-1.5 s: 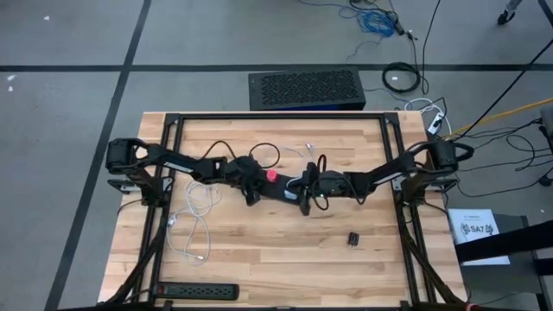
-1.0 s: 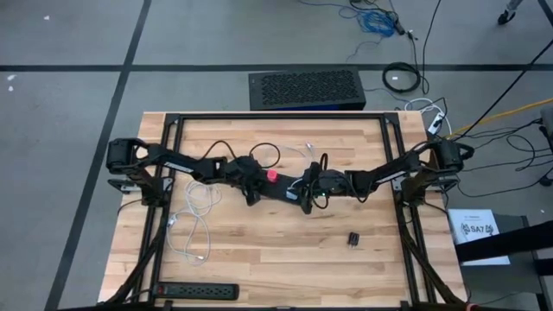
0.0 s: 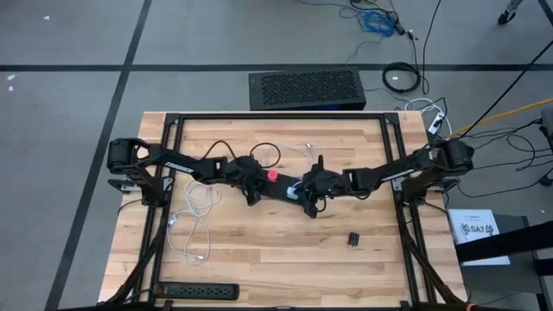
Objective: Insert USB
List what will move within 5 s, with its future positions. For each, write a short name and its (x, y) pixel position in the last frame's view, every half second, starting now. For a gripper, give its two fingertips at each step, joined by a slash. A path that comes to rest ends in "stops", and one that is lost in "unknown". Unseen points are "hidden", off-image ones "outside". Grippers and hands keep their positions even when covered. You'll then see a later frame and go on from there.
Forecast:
black power strip: (275, 187) (280, 183) (285, 179) (282, 167) (280, 162) stops
red USB charger: (273, 175) (278, 171) (283, 168) (280, 156) (278, 153) stops
light blue USB charger: (293, 193) (299, 188) (304, 184) (302, 170) (301, 165) stops
short white USB cable: (289, 162) (295, 158) (301, 155) (301, 144) (302, 139) stops
white USB cable: (202, 197) (202, 197) (202, 197) (202, 197) (202, 197) (202, 197) (202, 197) (207, 196) (229, 192) (238, 194) (239, 195)
robot's left gripper: (264, 186)/(264, 186) (264, 186)/(264, 186) (275, 177)/(275, 177) (279, 161)/(279, 161) (266, 163)/(266, 163) (224, 189)/(224, 189) (202, 184)/(204, 190) (210, 190)/(211, 192) (247, 192)/(247, 192) (239, 182)/(240, 182) (235, 186)/(236, 191)
robot's right gripper: (294, 192)/(294, 192) (295, 195)/(295, 195) (307, 194)/(307, 191) (307, 195)/(308, 192) (308, 203)/(308, 199) (308, 202)/(308, 198) (308, 201)/(308, 197) (308, 202)/(308, 198) (308, 205)/(308, 201) (298, 197)/(299, 191) (296, 197)/(297, 190)

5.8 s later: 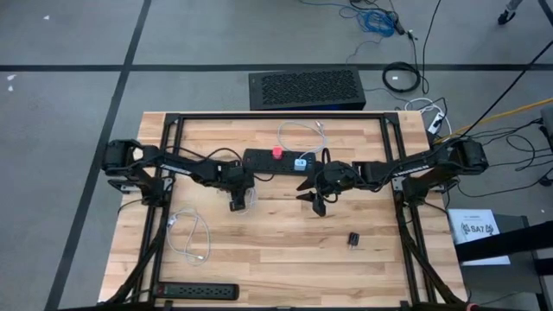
white USB cable: (241, 196) (241, 196) (241, 195) (251, 184) (258, 170) (252, 156) (242, 147) (236, 147) stops
robot's left gripper: (245, 189)/(246, 189) (234, 189)/(234, 192) (239, 190)/(239, 197) (252, 180)/(252, 180) (249, 151)/(249, 151) (236, 132)/(236, 132) (215, 117)/(215, 117) (216, 120)/(216, 120) stops
robot's right gripper: (296, 197)/(297, 190) (296, 197)/(297, 190) (296, 197)/(297, 190) (295, 197)/(295, 190) (291, 194)/(292, 187) (283, 195)/(284, 188) (265, 186)/(267, 179) (252, 186)/(255, 180) (251, 178)/(252, 175) (252, 181)/(252, 179) (248, 178)/(250, 172)

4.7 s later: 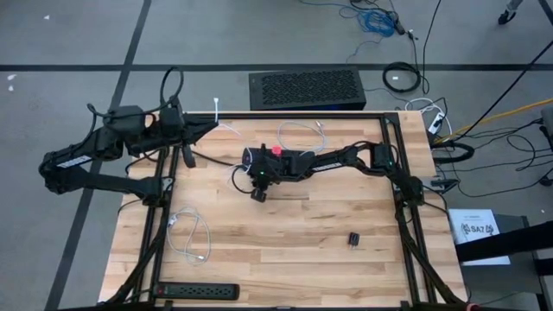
white USB cable: (236, 149) (234, 151) (234, 150) (235, 148) (240, 147) (249, 150) (257, 162) (262, 177) (266, 181) (262, 176) (261, 175)
robot's left gripper: (216, 122)/(216, 122) (216, 122)/(216, 122) (217, 123)/(217, 123) (217, 124)/(217, 124) (217, 124)/(217, 124) (220, 129)/(220, 129) (231, 147)/(231, 147) (226, 166)/(226, 168) (230, 156)/(234, 164) (232, 156)/(235, 165) (237, 160)/(240, 168)
robot's right gripper: (250, 181)/(252, 176) (248, 177)/(250, 172) (246, 175)/(247, 171) (243, 175)/(244, 170) (260, 183)/(260, 183) (295, 194)/(295, 194) (310, 202)/(310, 202) (311, 203)/(311, 203) (309, 198)/(311, 193) (300, 201)/(300, 194) (284, 204)/(285, 198)

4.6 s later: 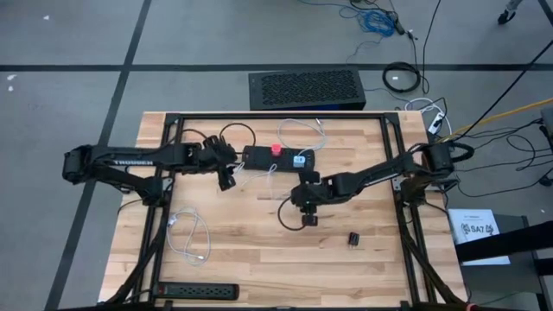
robot's left gripper: (232, 157)/(235, 166) (239, 160)/(242, 169) (242, 160)/(245, 169) (243, 160)/(246, 169) (244, 159)/(247, 168) (259, 160)/(260, 170) (259, 171)/(257, 178) (265, 172)/(263, 180) (276, 172)/(273, 183) (275, 177)/(275, 178) (263, 160)/(263, 160)
robot's right gripper: (297, 204)/(297, 197) (281, 202)/(282, 195) (276, 200)/(276, 194) (271, 202)/(271, 198) (266, 202)/(266, 194) (269, 196)/(269, 196) (274, 175)/(274, 175) (270, 173)/(270, 173) (270, 173)/(270, 173) (271, 171)/(271, 170) (279, 164)/(280, 161)

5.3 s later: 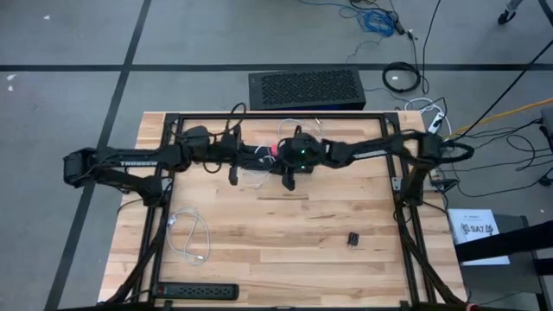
white USB cable: (257, 167) (253, 160) (252, 159) (251, 158) (251, 158) (253, 157) (253, 153) (262, 151) stops
robot's left gripper: (264, 155)/(264, 155) (252, 147)/(252, 147) (251, 145)/(251, 145) (252, 145)/(252, 145) (252, 145)/(252, 145) (251, 142)/(252, 143) (249, 134)/(249, 135) (257, 133)/(258, 134) (266, 133)/(266, 134) stops
robot's right gripper: (270, 171)/(270, 168) (263, 178)/(263, 174) (257, 157)/(259, 149) (247, 153)/(248, 146) (249, 151)/(249, 150) (255, 149)/(255, 149) (265, 148)/(265, 148) (277, 147)/(277, 147) stops

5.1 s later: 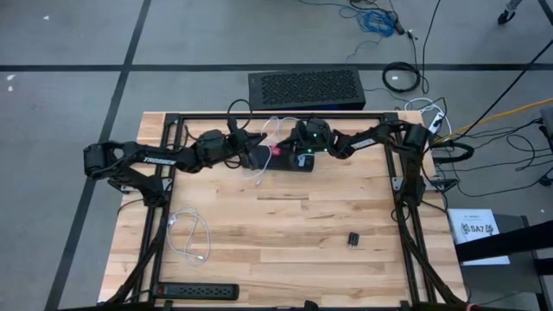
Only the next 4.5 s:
robot's right gripper: (278, 146)/(278, 146) (282, 146)/(282, 145) (281, 140)/(283, 134) (279, 135)/(281, 129) (277, 133)/(278, 133) (272, 145)/(272, 145) stops

